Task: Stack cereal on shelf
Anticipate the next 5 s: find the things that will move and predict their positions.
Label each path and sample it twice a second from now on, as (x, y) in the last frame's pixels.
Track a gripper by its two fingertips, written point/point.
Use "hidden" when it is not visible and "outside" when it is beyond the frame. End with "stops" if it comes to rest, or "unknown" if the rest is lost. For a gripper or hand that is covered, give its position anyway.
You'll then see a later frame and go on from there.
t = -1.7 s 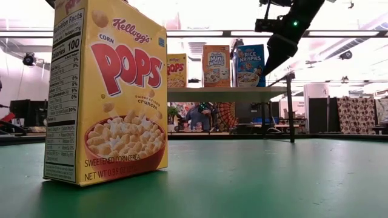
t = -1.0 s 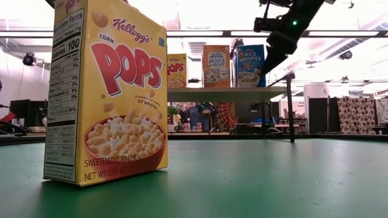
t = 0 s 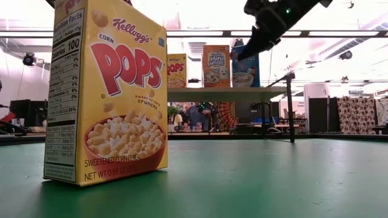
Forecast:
robot's left gripper: (157, 29)/(157, 29) (170, 4)/(170, 4) outside outside outside outside outside (101, 1)/outside (105, 17)/outside (107, 16)/outside (103, 33)/(140, 9)
robot's right gripper: (239, 61)/(239, 61) (220, 22)/(220, 22) (231, 8)/(231, 8) (234, 9)/(234, 9) (234, 9)/(234, 9) (235, 13)/(235, 13) (235, 15)/(235, 15) stops

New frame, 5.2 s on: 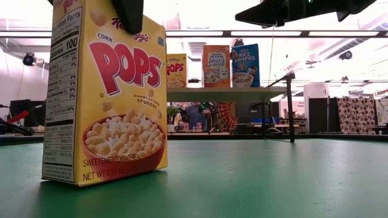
yellow Corn Pops cereal box: (105, 90) (116, 79) (147, 36) (166, 13) (171, 21) (166, 43) (173, 58) (176, 64) stops
robot's left gripper: (103, 38)/(138, 16) (108, 29)/(130, 13) outside outside outside (169, 26)/(165, 23) (175, 45)/(173, 43) (178, 47)/(176, 44) (178, 47)/(176, 44) (176, 40)/(174, 35) (171, 18)/(169, 12)
robot's right gripper: (235, 17)/(235, 17) (236, 18)/(236, 18) (236, 22)/(236, 22) (239, 25)/(239, 25) (240, 25)/(240, 25) (241, 30)/(241, 30) (242, 33)/(242, 33) stops

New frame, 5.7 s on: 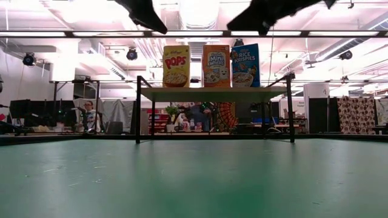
robot's left gripper: (166, 29)/(166, 27) (149, 24)/(148, 20) (143, 25)/(142, 21) (145, 25)/(144, 22) (148, 31)/(147, 28) (151, 45)/(152, 45) (158, 56)/(158, 56) (159, 56)/(159, 56) (158, 53)/(158, 53) (155, 57)/(155, 57) (159, 62)/(159, 62)
robot's right gripper: (228, 28)/(228, 28) (201, 31)/(201, 31) (192, 38)/(192, 38) (190, 45)/(190, 45) (187, 48)/(187, 48) (190, 38)/(190, 38) (193, 39)/(193, 39) (193, 39)/(193, 39) (194, 39)/(194, 39) (196, 42)/(196, 42) (196, 43)/(196, 43)

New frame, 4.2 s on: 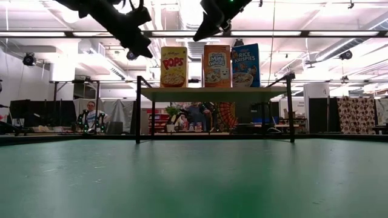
robot's left gripper: (151, 54)/(151, 54) (157, 57)/(157, 57) (160, 63)/(160, 63) (162, 62)/(162, 62) (157, 62)/(157, 62) (148, 30)/(148, 30) (130, 11)/(130, 11) stops
robot's right gripper: (194, 40)/(194, 40) (196, 43)/(196, 43) (196, 44)/(196, 44) (196, 44)/(196, 44) (197, 43)/(197, 43) (209, 32)/(209, 32) (249, 27)/(249, 27) (250, 43)/(250, 43) (249, 47)/(249, 47) (255, 44)/(255, 44) (251, 56)/(251, 56)

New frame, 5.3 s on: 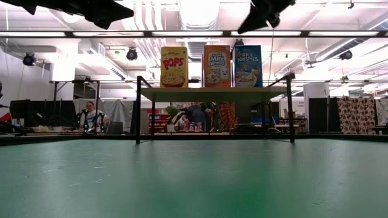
robot's left gripper: (132, 9)/(132, 9) (132, 9)/(132, 9) (132, 9)/(132, 9) (132, 9)/(132, 9) (132, 8)/(132, 8) (127, 13)/(127, 13) outside (83, 4)/(83, 4) (92, 36)/(92, 36) (97, 48)/(97, 48) (101, 53)/(101, 53)
robot's right gripper: (238, 35)/(238, 35) (232, 45)/(232, 45) (235, 48)/(235, 48) (238, 39)/(238, 39) (244, 43)/(244, 43) (241, 38)/(241, 38) (266, 17)/(266, 17) (289, 32)/(289, 32) (299, 45)/(299, 45) (299, 46)/(299, 46) (297, 50)/(297, 50)

